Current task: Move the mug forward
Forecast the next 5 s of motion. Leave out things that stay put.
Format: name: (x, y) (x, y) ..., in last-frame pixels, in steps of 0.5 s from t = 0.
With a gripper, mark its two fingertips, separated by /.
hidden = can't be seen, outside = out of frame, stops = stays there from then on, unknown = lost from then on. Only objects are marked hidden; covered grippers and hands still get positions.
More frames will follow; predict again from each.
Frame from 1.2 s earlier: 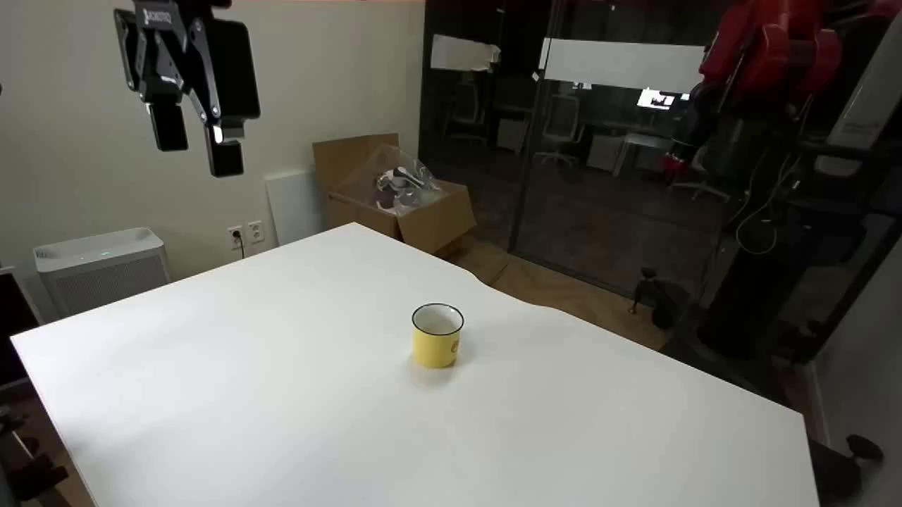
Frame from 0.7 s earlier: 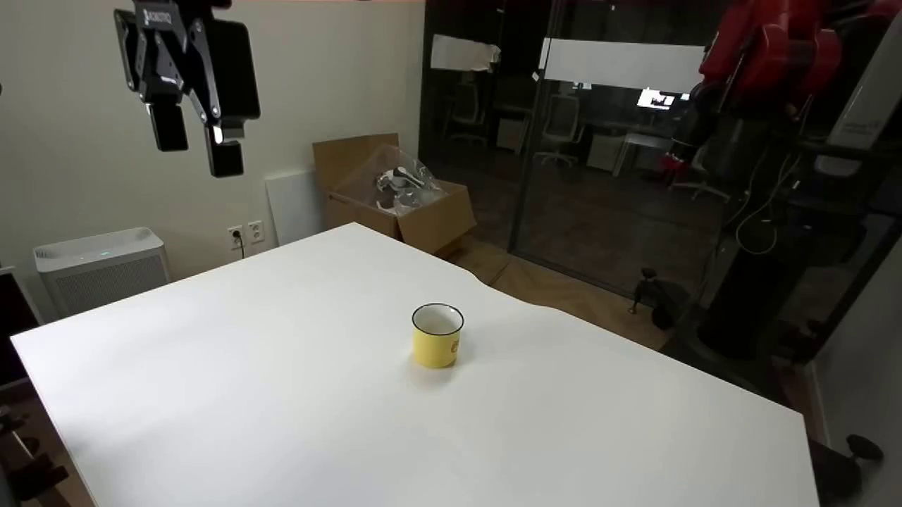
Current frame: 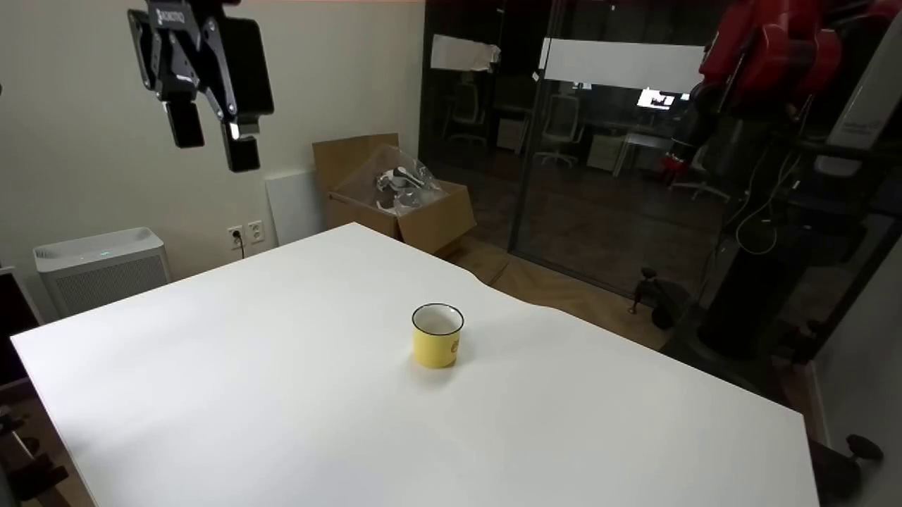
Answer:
gripper: (248, 165)/(197, 143) (374, 194)/(325, 175) (411, 256)/(363, 233) (428, 248)/(385, 223) (446, 278)/(407, 255) (450, 295)/(415, 277) (448, 302)/(414, 286) (445, 304)/(412, 288) (441, 305)/(412, 285) (428, 317)/(404, 294) (424, 322)/(413, 311)

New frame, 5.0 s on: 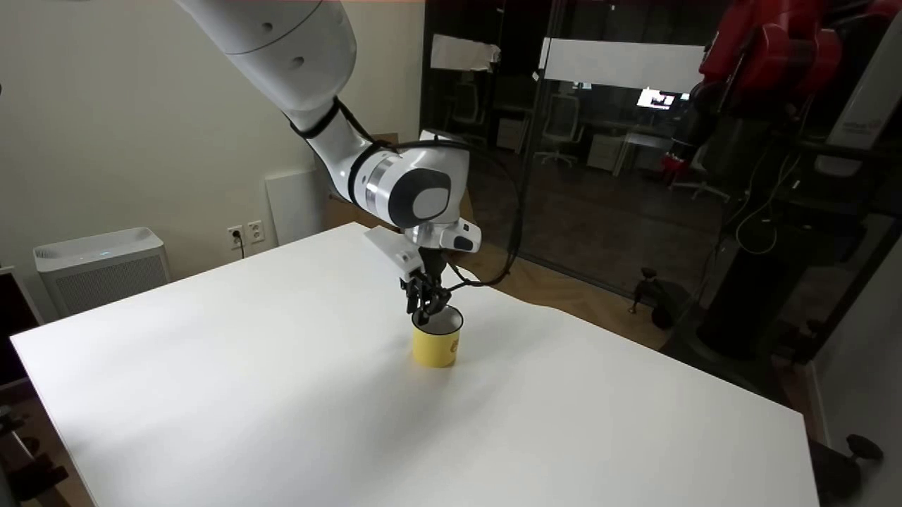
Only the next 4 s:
yellow mug: (437, 335) (425, 341) (424, 340) (386, 355) (367, 369) (353, 380) (345, 387) stops
gripper: (424, 322)/(413, 311) (413, 325)/(410, 322) (414, 324)/(411, 321) (385, 334)/(383, 330) (348, 358)/(349, 354) (352, 364)/(355, 359) (347, 366)/(361, 342) (316, 345)/(341, 304) (298, 328)/(322, 287)

